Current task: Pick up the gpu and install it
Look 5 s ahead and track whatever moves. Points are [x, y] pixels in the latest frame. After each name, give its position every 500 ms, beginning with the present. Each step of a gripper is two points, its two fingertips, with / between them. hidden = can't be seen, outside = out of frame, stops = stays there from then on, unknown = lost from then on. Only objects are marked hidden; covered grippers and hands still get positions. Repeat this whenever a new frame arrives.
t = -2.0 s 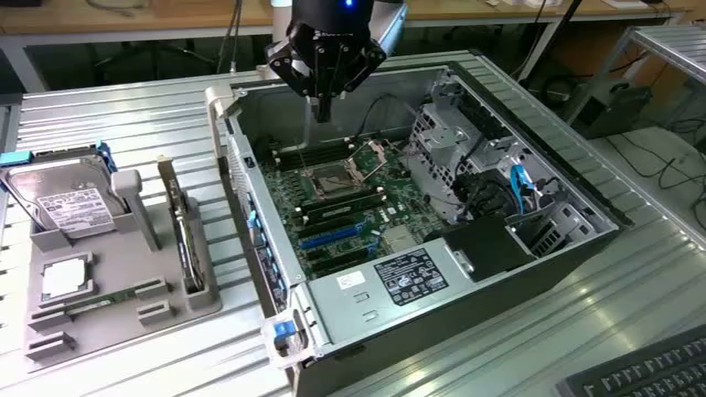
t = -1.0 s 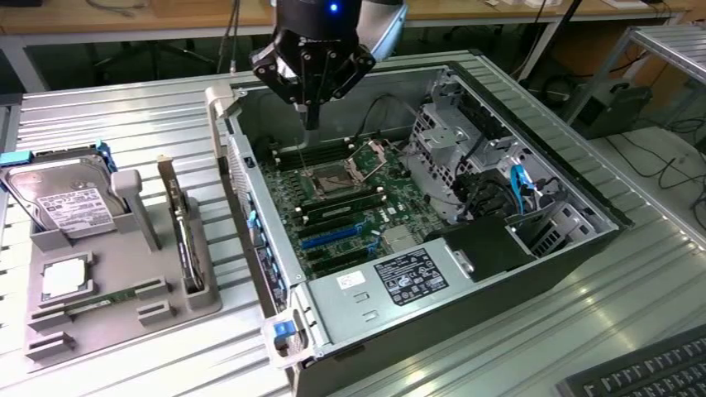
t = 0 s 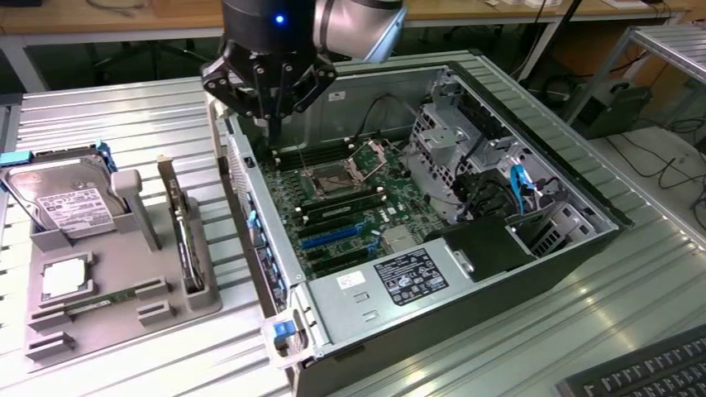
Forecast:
gripper: [274, 140]/[273, 140] [253, 148]/[253, 148] [224, 159]/[223, 159] [201, 168]/[200, 169] [179, 177]/[178, 177] [171, 181]/[171, 181] [171, 181]/[170, 181] [171, 181]/[170, 181] [178, 180]/[164, 183] [177, 187]/[151, 192] [179, 197]/[153, 202]

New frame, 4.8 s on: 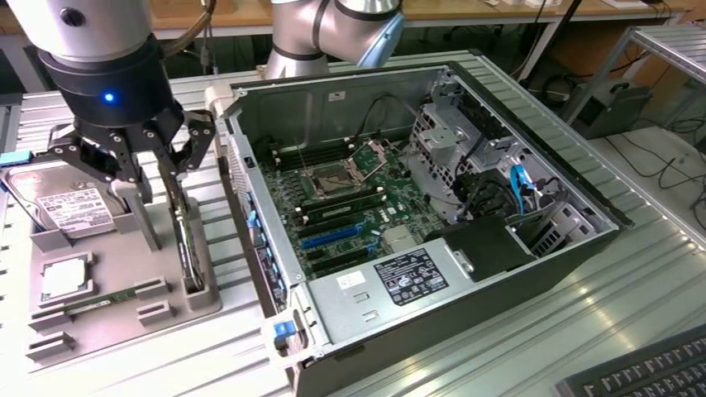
gripper: [178, 194]/[152, 198] [180, 202]/[155, 206] [183, 210]/[158, 214] [185, 215]/[160, 219] [189, 221]/[165, 225] [191, 225]/[168, 228] [193, 229]/[170, 233] [194, 232]/[171, 235] stops

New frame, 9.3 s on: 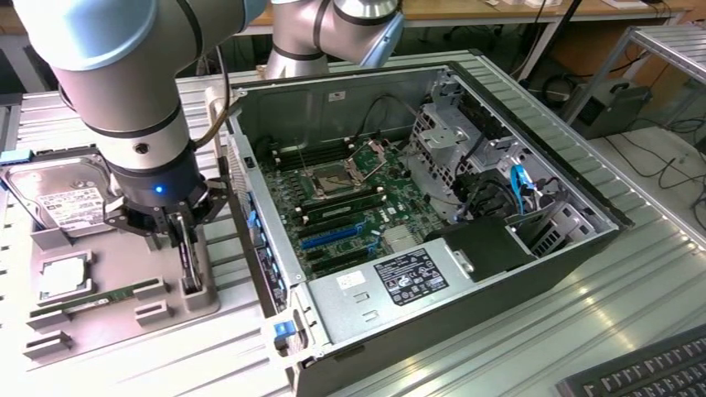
graphics card: [181, 233] [181, 233] [182, 233] [183, 233] [183, 232] [182, 228] [181, 223] [179, 214] [176, 206] [174, 198] [171, 187]
gripper: [195, 239]/[181, 242] [196, 238]/[183, 242] [196, 238]/[183, 242] [196, 238]/[183, 242] [196, 238]/[183, 242] [195, 237]/[182, 240] [194, 231]/[181, 235] [191, 223]/[178, 227] [188, 212]/[173, 216] [184, 201]/[169, 205] [180, 189]/[164, 193]

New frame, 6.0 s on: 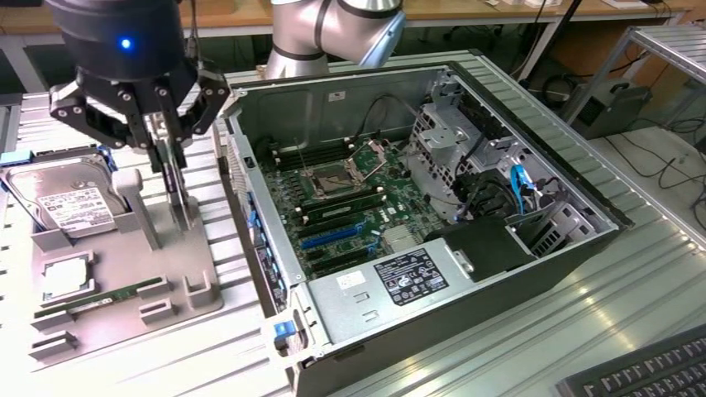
graphics card: [169, 159] [187, 142] [207, 130] [231, 126] [257, 124] [284, 122] [311, 122] [339, 124] [357, 125] [370, 126] [374, 127]
gripper: [180, 162]/[163, 165] [192, 145]/[174, 148] [215, 131]/[197, 134] [239, 124]/[222, 126] [261, 119]/[245, 122] [288, 116]/[272, 118] [311, 114]/[296, 116] [337, 117]/[323, 120] [361, 122]/[348, 125] [382, 127]/[370, 129] [389, 129]/[378, 131]

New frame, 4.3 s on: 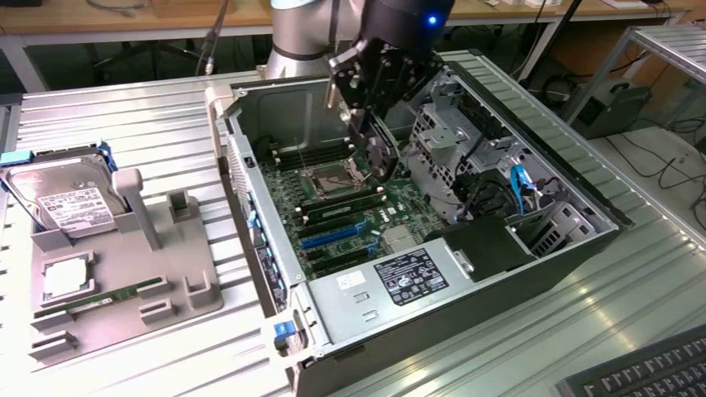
gripper: [373, 125]/[361, 127] [389, 129]/[377, 131] [389, 129]/[378, 131] [389, 129]/[378, 131] [389, 129]/[378, 131] [389, 129]/[378, 131] [388, 129]/[377, 133] [386, 130]/[376, 134] stops

